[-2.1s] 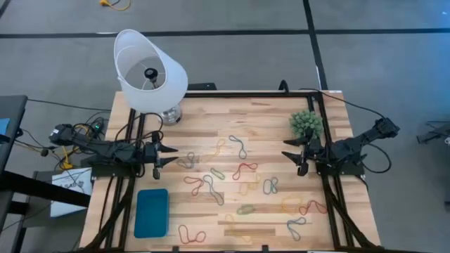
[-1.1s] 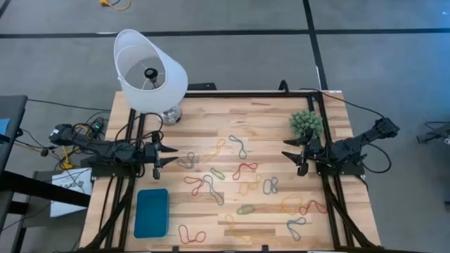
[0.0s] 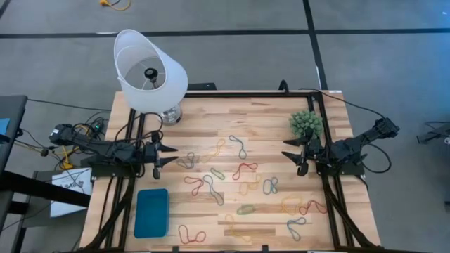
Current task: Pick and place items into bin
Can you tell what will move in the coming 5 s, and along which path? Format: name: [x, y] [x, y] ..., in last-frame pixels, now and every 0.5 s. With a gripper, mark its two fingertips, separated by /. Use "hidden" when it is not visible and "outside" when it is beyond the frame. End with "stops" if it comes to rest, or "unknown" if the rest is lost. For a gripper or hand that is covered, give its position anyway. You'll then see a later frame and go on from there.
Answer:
blue rubber band: [186, 161] [186, 161] [186, 161] [186, 161] [186, 161] hidden hidden hidden [150, 210] stops
robot's left gripper: [178, 150]/[178, 156] [178, 147]/[178, 153] [179, 153]/[179, 158] [189, 162]/[190, 167] [193, 164]/[195, 169] [197, 162]/[197, 162] [192, 164]/[192, 164] [164, 192]/[164, 192] [143, 198]/[143, 198] [150, 194]/[150, 194] [167, 170]/[168, 170]
robot's right gripper: [281, 151]/[283, 142] [281, 151]/[283, 142] [282, 151]/[284, 141] [283, 143]/[286, 134] [283, 136]/[287, 127] stops

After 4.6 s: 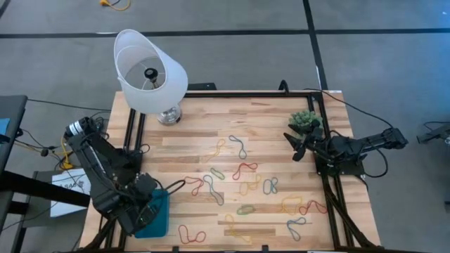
blue rubber band: [238, 147] [238, 147] [238, 147] [238, 147] [238, 147] [238, 147] [209, 165] [187, 178] [168, 187] [150, 197] [151, 204]
robot's left gripper: [151, 193]/[151, 193] [168, 163]/[168, 164] [169, 140]/[170, 140] [169, 143]/[170, 143] [169, 144]/[169, 144] [169, 144]/[169, 144] [170, 139]/[170, 139] [169, 135]/[169, 135] stops
robot's right gripper: [284, 133]/[288, 125] [280, 135]/[283, 126] [248, 139]/[253, 131] [239, 143]/[245, 137] [240, 147]/[245, 142] [240, 143]/[241, 143] [208, 161]/[208, 161] [176, 195]/[176, 195] [156, 203]/[156, 203] [148, 193]/[148, 193] [152, 198]/[152, 198]

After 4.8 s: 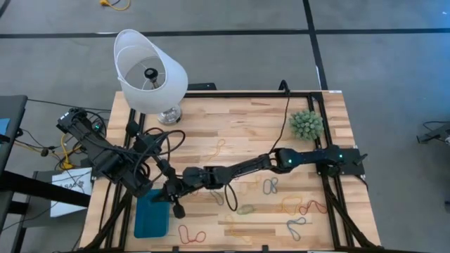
robot's left gripper: [169, 132]/[169, 132] [169, 134]/[169, 134] [169, 136]/[169, 136] [165, 133]/[165, 133] [165, 152]/[165, 152] [190, 175]/[190, 178] [210, 192]/[209, 198] [214, 195]/[211, 201] [217, 190]/[215, 196] [216, 195]/[215, 198] [213, 197]/[213, 197]
robot's right gripper: [151, 200]/[151, 200] [153, 194]/[153, 193] [156, 197]/[155, 187] [196, 167]/[194, 160] [239, 158]/[237, 149] [271, 183]/[267, 176] [266, 187]/[264, 181] stops

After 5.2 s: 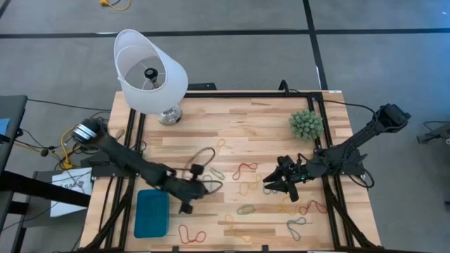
blue rubber band: [207, 185] [162, 196] [157, 205] [155, 209] stops
blue rubber band: [271, 186] [271, 186] [271, 186] [271, 186] [271, 186] [271, 186] [270, 186] [269, 186] [217, 189] [168, 203] [157, 204]
robot's left gripper: [207, 192]/[207, 192] [166, 197]/[166, 197] [155, 204]/[155, 204] [148, 200]/[149, 204] [163, 181]/[164, 187] [162, 168]/[163, 175] [162, 169]/[163, 176] [162, 168]/[163, 175] [163, 164]/[165, 171] [162, 152]/[165, 158] [162, 152]/[165, 159]
robot's right gripper: [264, 187]/[263, 181] [264, 186]/[263, 181] [263, 184]/[262, 178] [261, 180]/[261, 174] [264, 182]/[264, 176] [271, 187]/[274, 182] [273, 186]/[277, 182] [274, 183]/[274, 183] [222, 190]/[222, 190] [167, 205]/[167, 205] [158, 201]/[158, 201]

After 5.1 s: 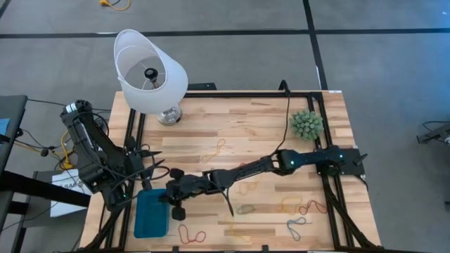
blue rubber band: [296, 228] [296, 228] [296, 228] [296, 228] hidden hidden hidden hidden hidden [162, 204] [153, 205]
robot's right gripper: [158, 200]/[158, 198] [161, 206]/[160, 197] [215, 200]/[213, 194] [268, 191]/[269, 184] [291, 224]/[291, 218] [290, 225]/[290, 220] [291, 224]/[291, 219] [278, 219]/[278, 219] [208, 199]/[208, 198] [163, 202]/[163, 202] [156, 201]/[156, 199]

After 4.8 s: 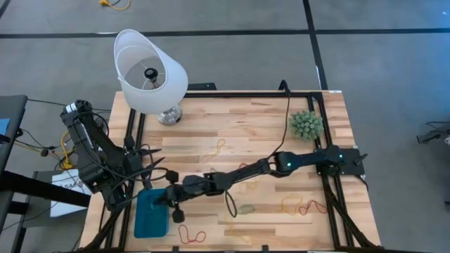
robot's left gripper: [162, 150]/[165, 157] [162, 152]/[165, 159] [162, 154]/[164, 160] [161, 155]/[164, 161] [168, 165]/[170, 171] [190, 172]/[192, 178] [198, 176]/[198, 182] [201, 177]/[201, 183] [202, 181]/[202, 181] [181, 188]/[181, 188] [153, 214]/[153, 214]
robot's right gripper: [153, 203]/[153, 203] [156, 201]/[155, 195] [164, 201]/[163, 193] [217, 178]/[217, 170] [261, 171]/[262, 164] [271, 180]/[271, 175] [263, 184]/[263, 179] stops

